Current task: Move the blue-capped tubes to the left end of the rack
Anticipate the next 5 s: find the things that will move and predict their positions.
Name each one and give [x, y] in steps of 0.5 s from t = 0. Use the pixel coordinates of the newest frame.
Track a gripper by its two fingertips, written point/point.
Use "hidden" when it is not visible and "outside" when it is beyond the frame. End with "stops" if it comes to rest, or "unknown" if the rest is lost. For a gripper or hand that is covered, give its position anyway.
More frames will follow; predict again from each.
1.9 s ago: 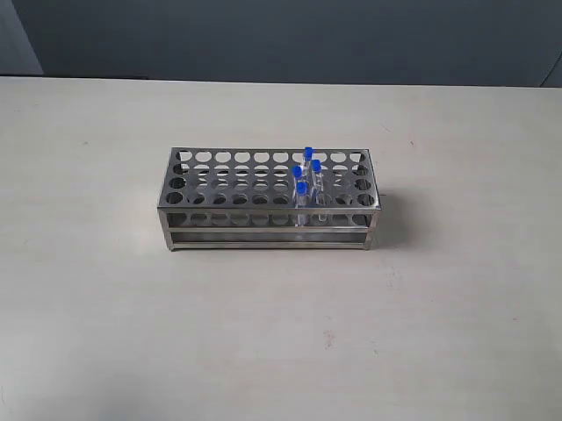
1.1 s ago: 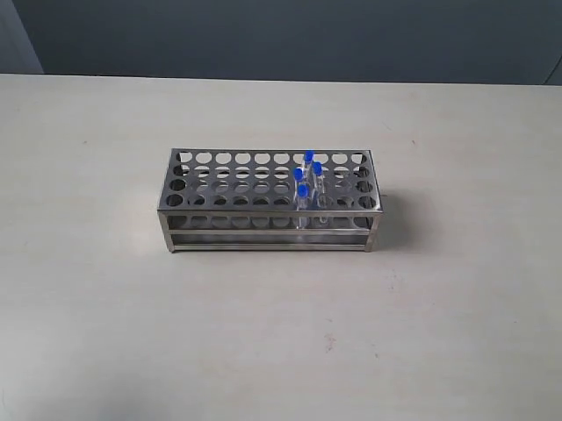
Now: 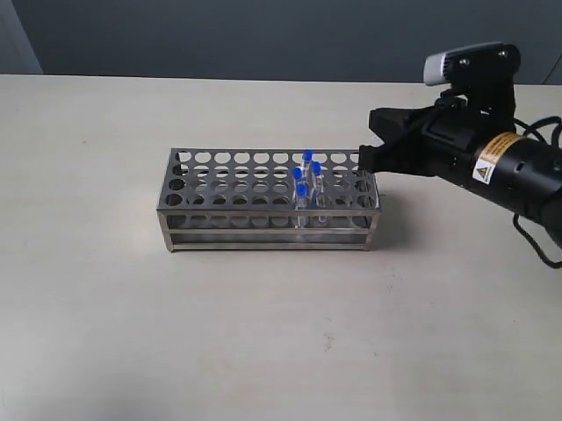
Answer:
blue-capped clear tube: [319, 192] [319, 192] [319, 192] [321, 190] [328, 161] [251, 110] [168, 115] [171, 123] [182, 154] [187, 168] [188, 169]
robot's right gripper: [375, 118]/[375, 118] [328, 172]/[362, 156] [309, 169]/[341, 153] [309, 169]/[328, 160] [314, 165]/[322, 160] [237, 16]/[248, 8] [147, 100]/[156, 93] [151, 107]/[161, 99] [165, 119]/[173, 112] [183, 110]/[213, 86] [281, 107]/[322, 83]

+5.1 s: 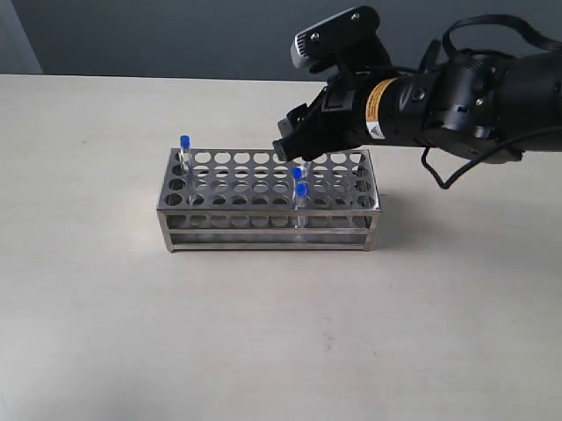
blue-capped clear tube: [305, 179] [305, 179] [305, 179] [305, 179] [305, 179] [295, 155] [272, 96] [198, 128] [177, 149] [178, 159] [181, 169]
robot's right gripper: [281, 128]/[322, 104] [273, 159]/[311, 138] [286, 146]/[324, 126] [292, 133]/[331, 117] [284, 147]/[321, 132] [296, 155]/[304, 152] [286, 73]/[296, 68] [171, 104]/[181, 97] [154, 128]/[164, 121] [154, 113]/[164, 106] [158, 144]/[167, 136]

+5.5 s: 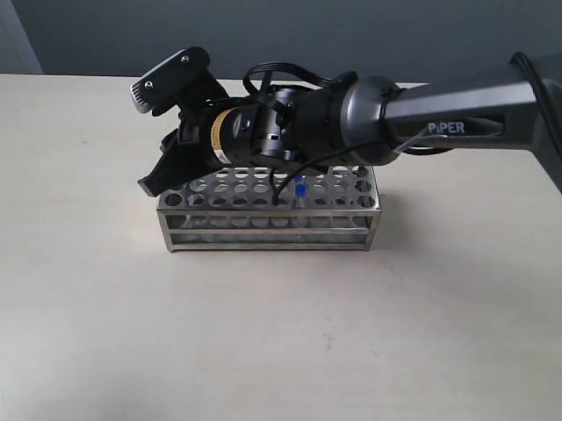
blue-capped clear tube: [301, 211] [301, 211] [301, 211] [301, 211] [302, 201] hidden hidden hidden [178, 192] stops
robot's right gripper: [164, 152]/[181, 139] [211, 82]/[243, 59] [285, 161]/[318, 144] [282, 192]/[312, 176] [301, 173]/[311, 168] [245, 76]/[256, 70] [163, 126]/[174, 118] [162, 150]/[173, 143] [160, 161]/[170, 154] [158, 164]/[168, 156] [180, 166]/[189, 157]

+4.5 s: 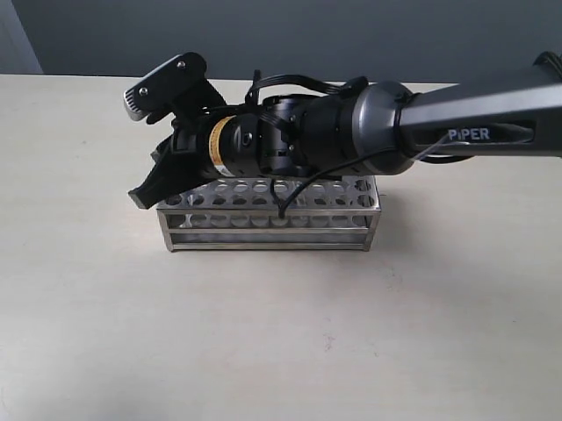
robot's right gripper: [158, 164]/[168, 156] [180, 166]/[189, 157] [178, 166]/[186, 157] [156, 161]/[164, 152] [152, 177]/[160, 168] [154, 183]/[162, 173] [134, 181]/[158, 150] [196, 79]/[227, 52] [280, 145]/[312, 127] [276, 162]/[308, 145] [283, 181]/[308, 168]

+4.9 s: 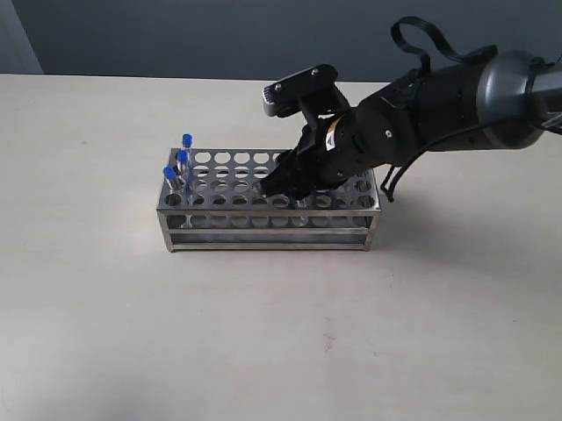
blue-capped clear tube: [299, 197] [299, 181] [255, 138] [173, 162] [168, 180] [170, 195] [175, 209] stops
robot's right gripper: [281, 182]/[311, 166] [289, 167]/[298, 162] [229, 116]/[240, 110] [145, 139]/[156, 131] [138, 155]/[149, 147] [152, 189]/[162, 180] [143, 144]/[162, 128] [440, 29]/[441, 29] outside outside outside

